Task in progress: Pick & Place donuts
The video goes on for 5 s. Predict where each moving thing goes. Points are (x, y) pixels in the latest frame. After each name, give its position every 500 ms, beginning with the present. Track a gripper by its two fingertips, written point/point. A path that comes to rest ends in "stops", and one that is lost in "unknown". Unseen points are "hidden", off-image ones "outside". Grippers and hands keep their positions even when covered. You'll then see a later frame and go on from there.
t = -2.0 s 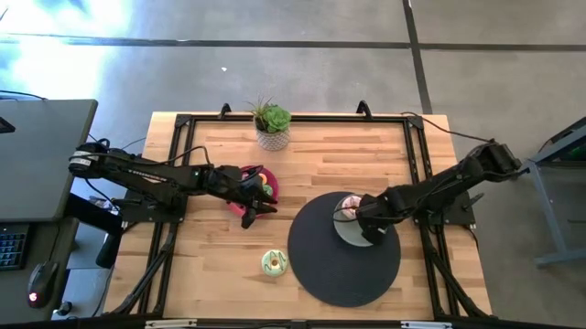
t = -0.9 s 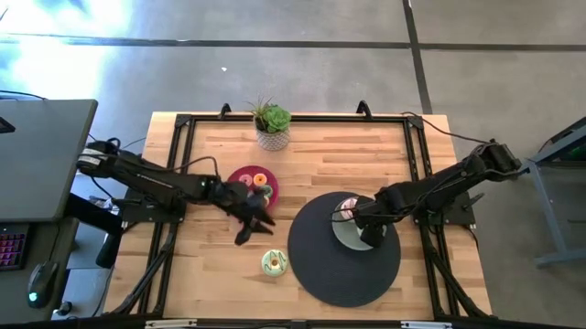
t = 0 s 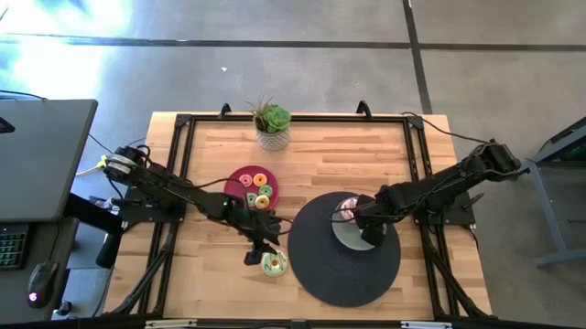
green frosted donut with dark drizzle: (274, 262) (274, 262) (283, 258) (319, 243) (346, 234) (351, 233) stops
robot's left gripper: (279, 247)/(277, 254) (278, 253)/(276, 260) (279, 254)/(279, 255) (319, 239)/(319, 239) (355, 217)/(355, 217) (353, 224)/(353, 225) (352, 218)/(353, 226) (328, 203)/(328, 210) (281, 159)/(282, 167) (226, 163)/(227, 171) (230, 187)/(228, 195)
robot's right gripper: (370, 225)/(375, 214) (369, 224)/(374, 212) (367, 228)/(371, 218) (376, 212)/(379, 204) (385, 200)/(388, 192) (386, 198)/(389, 190) (386, 199)/(389, 191) (387, 197)/(390, 189) (399, 180)/(401, 172) (391, 200)/(389, 192) (386, 222)/(382, 213)

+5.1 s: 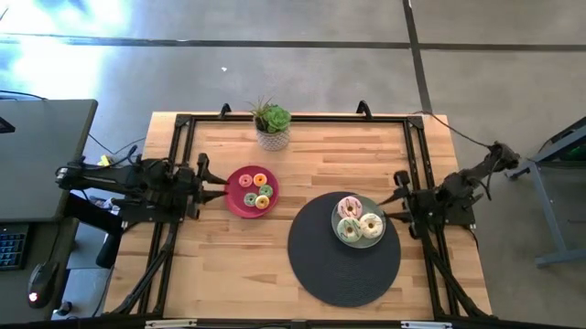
robot's left gripper: (230, 184)/(229, 192) (227, 177)/(227, 185) (226, 184)/(225, 191) (231, 189)/(229, 197) (235, 196)/(233, 204) stops
robot's right gripper: (382, 217)/(380, 208) (376, 208)/(373, 199) (373, 205)/(370, 197) (369, 202)/(367, 193) (367, 193)/(366, 185) stops

